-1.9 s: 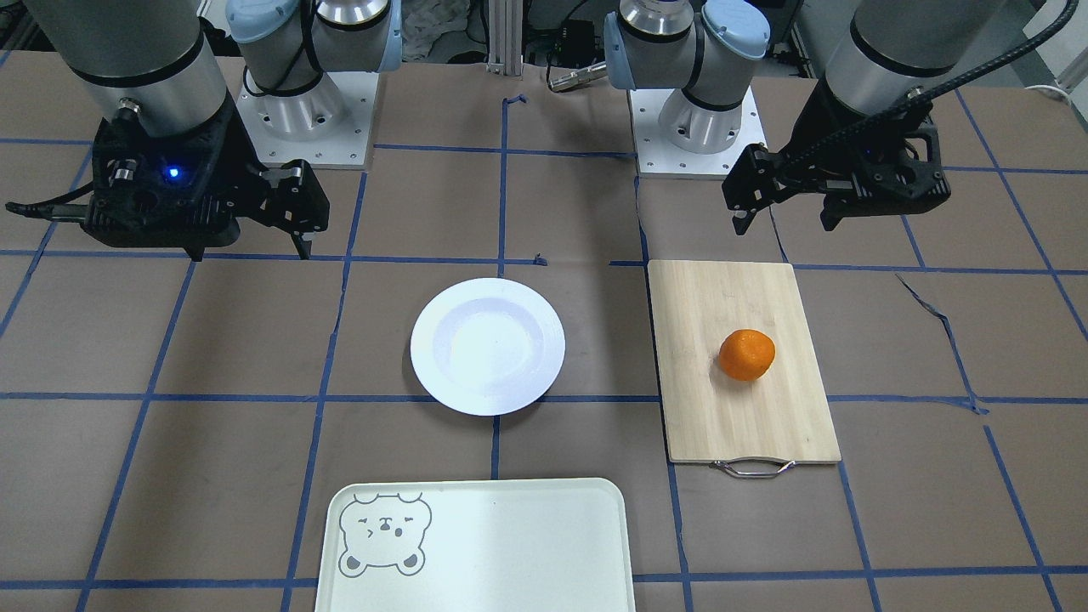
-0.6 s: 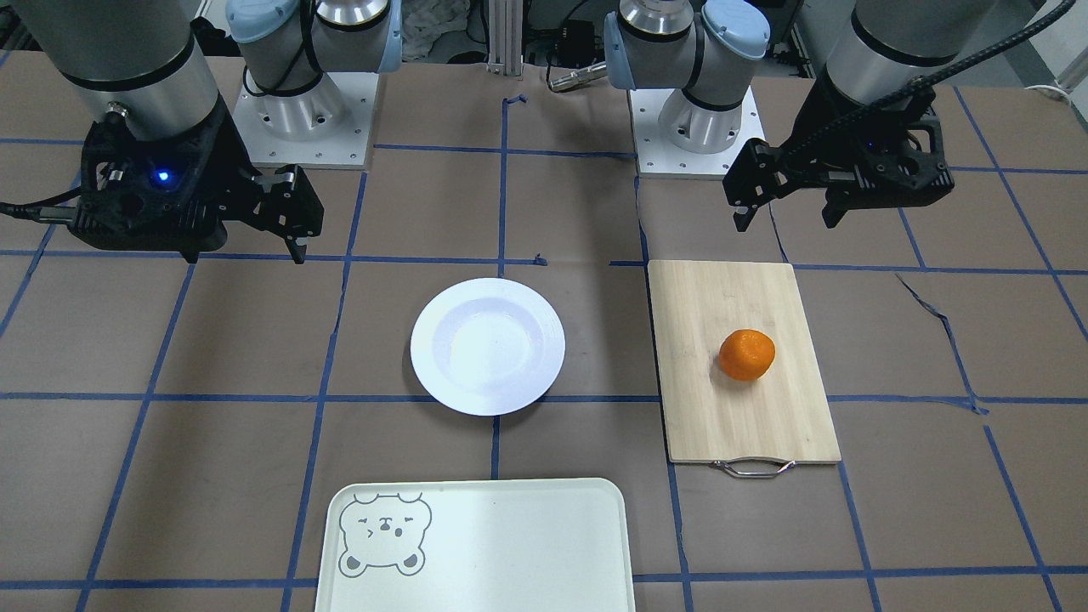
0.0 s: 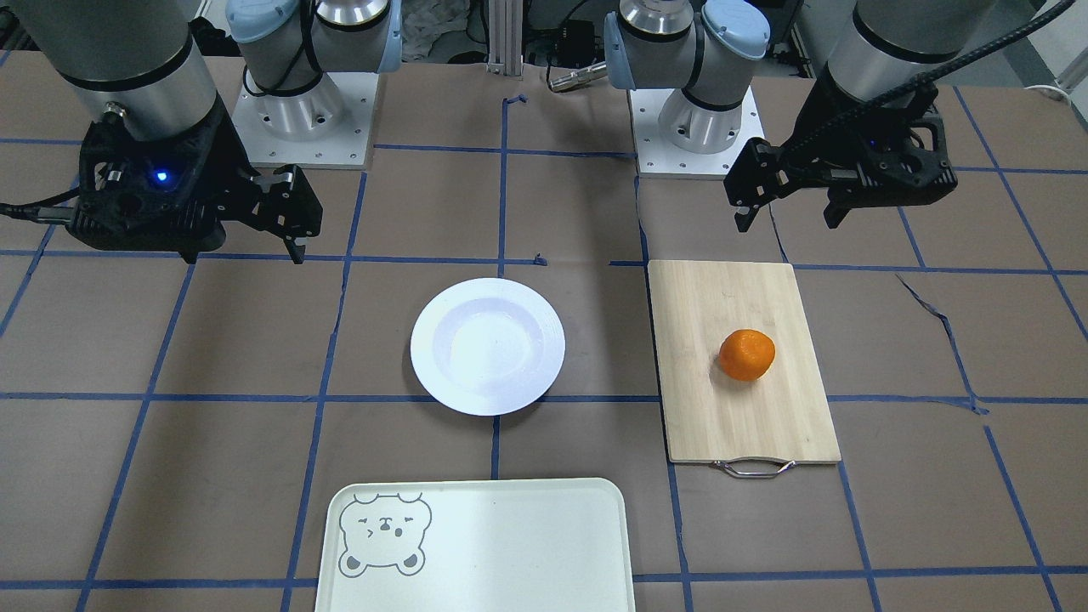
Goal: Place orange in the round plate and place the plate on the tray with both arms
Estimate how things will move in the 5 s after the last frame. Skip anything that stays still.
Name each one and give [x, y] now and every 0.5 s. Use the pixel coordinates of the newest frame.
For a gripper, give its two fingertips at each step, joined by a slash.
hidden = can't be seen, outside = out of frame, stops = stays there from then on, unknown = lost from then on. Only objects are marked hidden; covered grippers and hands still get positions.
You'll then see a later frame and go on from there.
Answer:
orange: [746, 354] [746, 354] [746, 354] [746, 354] [746, 354] [746, 354] [746, 354] [746, 354] [746, 354] [676, 364] [604, 375]
robot's left gripper: [824, 222]/[743, 227] [826, 223]/[745, 228] [837, 236]/[759, 243] [862, 270]/[797, 286] [822, 295]/[765, 311] [798, 315]/[745, 331] [786, 333]/[735, 350] [778, 339]/[729, 356] [769, 345]/[729, 359] [763, 365]/[722, 379] [641, 368]/[599, 388]
robot's right gripper: [297, 256]/[200, 255] [299, 256]/[202, 256] [300, 257]/[203, 256] [301, 257]/[204, 256] [307, 256]/[210, 256] [306, 260]/[208, 261] [302, 266]/[205, 265] [304, 270]/[209, 268] [306, 278]/[212, 275] stops

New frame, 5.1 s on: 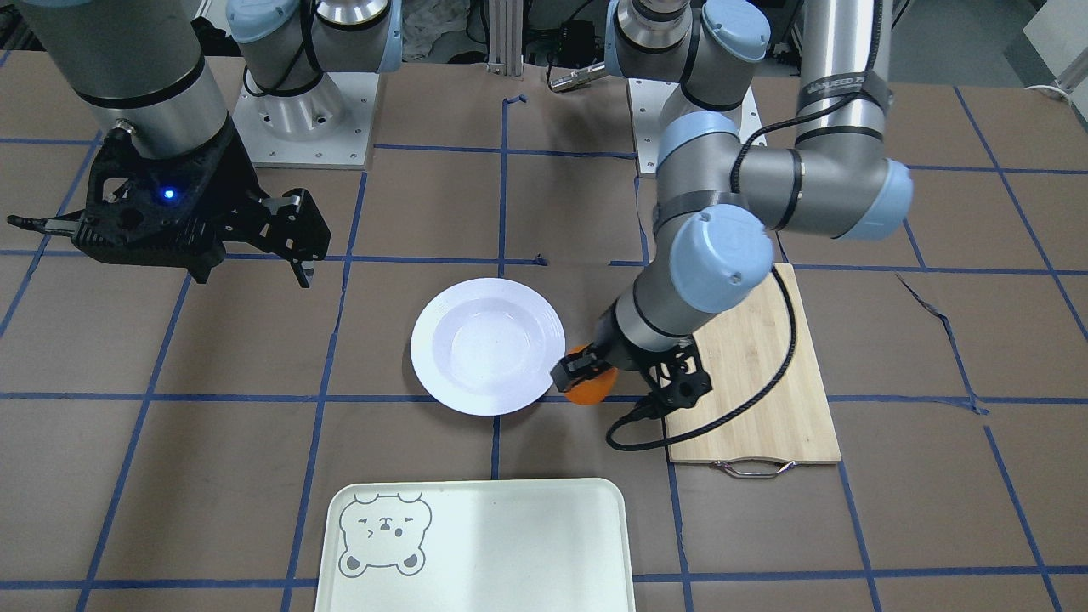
orange: [588, 377] [518, 361] [452, 345] [453, 345] [455, 345] [463, 343] [471, 342] [478, 340] stops
robot's left gripper: [607, 362]/[566, 383] [513, 335]/[472, 355] [538, 337]/[483, 362] [635, 368]/[573, 391] [763, 367]/[694, 390] [807, 359]/[736, 379] [844, 357]/[769, 375] [833, 356]/[760, 374] [828, 345]/[756, 362] [832, 338]/[760, 354] [834, 337]/[762, 354]
robot's right gripper: [305, 280]/[211, 276] [305, 279]/[211, 276] [306, 278]/[212, 275] [336, 306]/[250, 307] [380, 364]/[308, 369] [400, 365]/[339, 369] [426, 352]/[370, 356] [452, 343]/[397, 344] [460, 342]/[406, 342] [460, 349]/[409, 348] [456, 351]/[425, 350]

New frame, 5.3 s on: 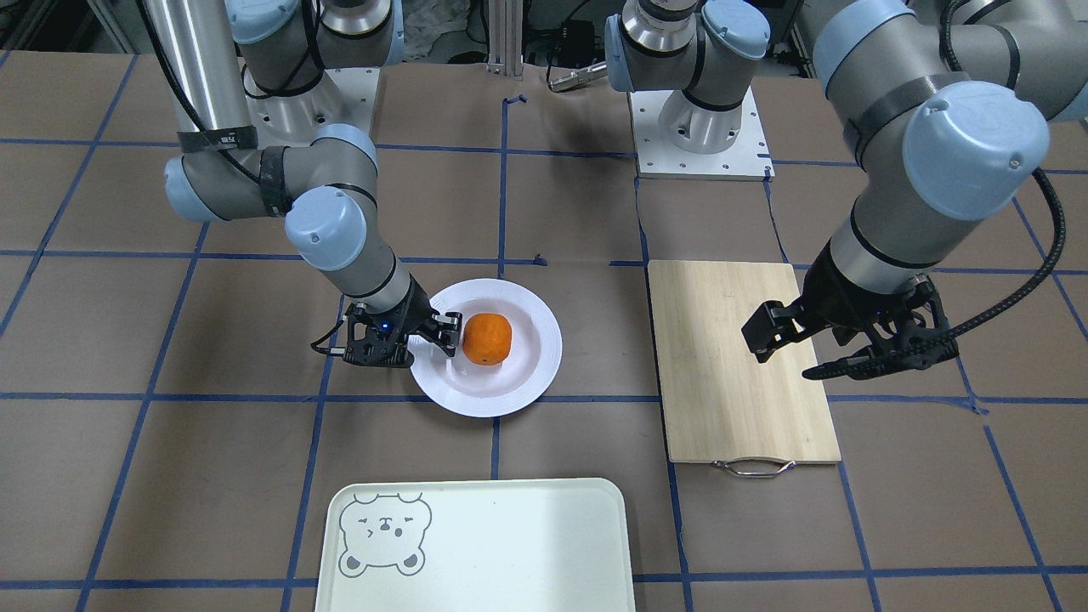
orange: [486, 338] [501, 372] [515, 406] [525, 462] [533, 523] [534, 565] [518, 562] stops
white round plate: [484, 347] [485, 369] [486, 391] [492, 442] [498, 500] [499, 543] [486, 551] [478, 556] stops
robot's right gripper: [452, 352]/[431, 351] [448, 359]/[438, 358] [442, 386]/[437, 386] [446, 450]/[441, 450] [460, 534]/[455, 534] [446, 554]/[442, 554] [427, 568]/[415, 566] [379, 583]/[307, 577] [322, 436]/[226, 441] [305, 272]/[205, 283] [313, 256]/[215, 265]

